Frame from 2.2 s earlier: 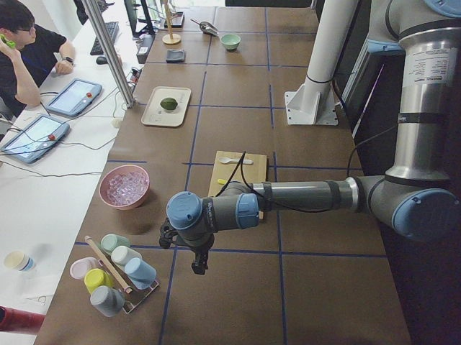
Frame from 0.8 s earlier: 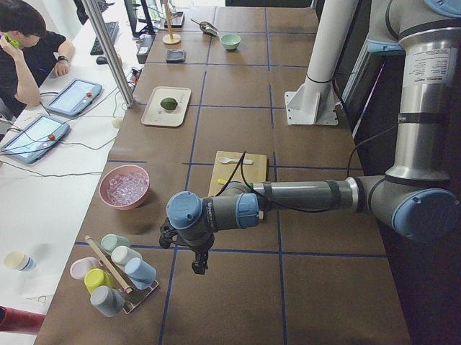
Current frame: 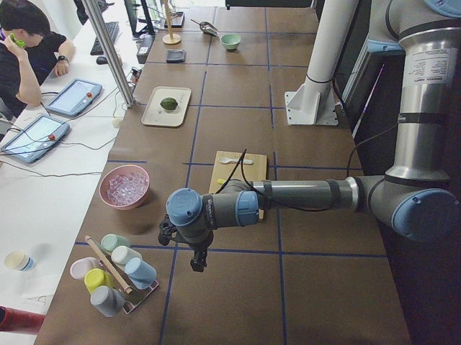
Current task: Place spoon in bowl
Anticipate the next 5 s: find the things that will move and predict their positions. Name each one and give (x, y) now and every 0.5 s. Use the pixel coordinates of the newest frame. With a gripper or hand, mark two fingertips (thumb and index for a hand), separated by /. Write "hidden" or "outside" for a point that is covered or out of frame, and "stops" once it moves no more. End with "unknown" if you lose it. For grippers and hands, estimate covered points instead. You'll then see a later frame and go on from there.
light green bowl: (230, 42) (230, 42) (230, 42) (229, 40) (224, 36) (220, 32) (223, 57) (226, 81) (227, 92) (228, 99) (228, 102)
robot's right gripper: (229, 14)/(230, 9) (230, 30)/(231, 25) (232, 39)/(232, 33) (231, 41)/(232, 39) (232, 39)/(232, 38) (223, 31)/(223, 31) (224, 47)/(224, 46) (230, 80)/(230, 80) (229, 93)/(229, 93) (231, 97)/(232, 97) (230, 97)/(231, 95)

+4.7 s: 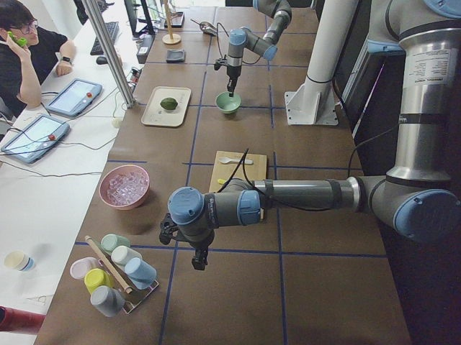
robot's left gripper: (205, 263)/(210, 236) (204, 262)/(210, 235) (194, 231)/(203, 207) (205, 183)/(210, 162) (219, 162)/(220, 144) (234, 159)/(235, 144) (238, 164)/(238, 150) (238, 164)/(238, 152) (238, 166)/(238, 154) stops
robot's right gripper: (231, 98)/(232, 97) (229, 96)/(231, 93) (224, 89)/(229, 83) (216, 76)/(221, 69) (212, 54)/(214, 46) (210, 34)/(210, 26) (210, 30)/(211, 23) stops

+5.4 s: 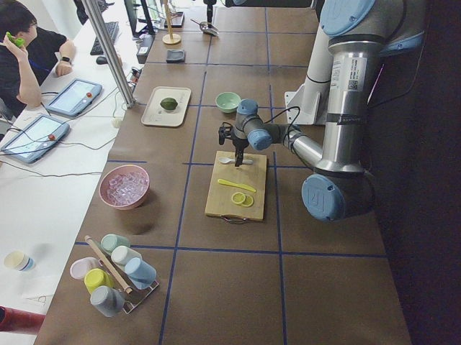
white plastic spoon: (236, 161) (235, 160) (235, 159) (231, 146) (230, 119) (233, 99) (235, 93) (234, 97) (234, 100) stops
hand on the left: (17, 42)/(7, 35) (20, 43)/(12, 36) (23, 44)/(18, 37) (25, 45)/(21, 37) stops
robot's left gripper: (237, 167)/(237, 157) (237, 166)/(237, 158) (237, 163)/(237, 160) (234, 152)/(233, 149) (230, 118)/(230, 115) (237, 99)/(236, 96) (238, 95)/(237, 93) (237, 97)/(235, 94) (237, 99)/(232, 87) (226, 113)/(225, 99) (210, 140)/(212, 124)
robot's right gripper: (210, 30)/(211, 23) (210, 30)/(211, 23) (210, 30)/(211, 23) (211, 29)/(211, 23) (211, 29)/(211, 22) (211, 28)/(211, 22) (211, 28)/(212, 22) (211, 28)/(211, 21) (211, 28)/(211, 21) (216, 19)/(215, 13) (229, 7)/(227, 2)

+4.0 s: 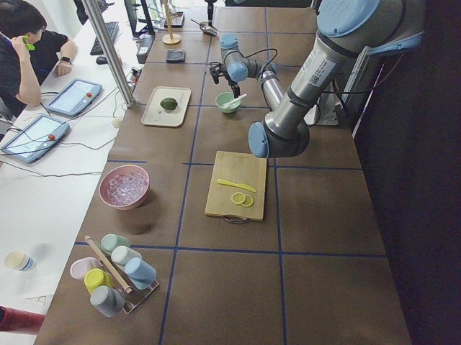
robot's left gripper: (237, 99)/(232, 87) (225, 115)/(224, 101) (209, 143)/(211, 127) (197, 171)/(202, 153) (187, 208)/(194, 187) (187, 254)/(194, 228) (202, 259)/(207, 232) (211, 257)/(214, 230) (212, 259)/(215, 232) stops
robot's right gripper: (211, 27)/(211, 21) (217, 18)/(215, 12) (230, 7)/(228, 2) stops

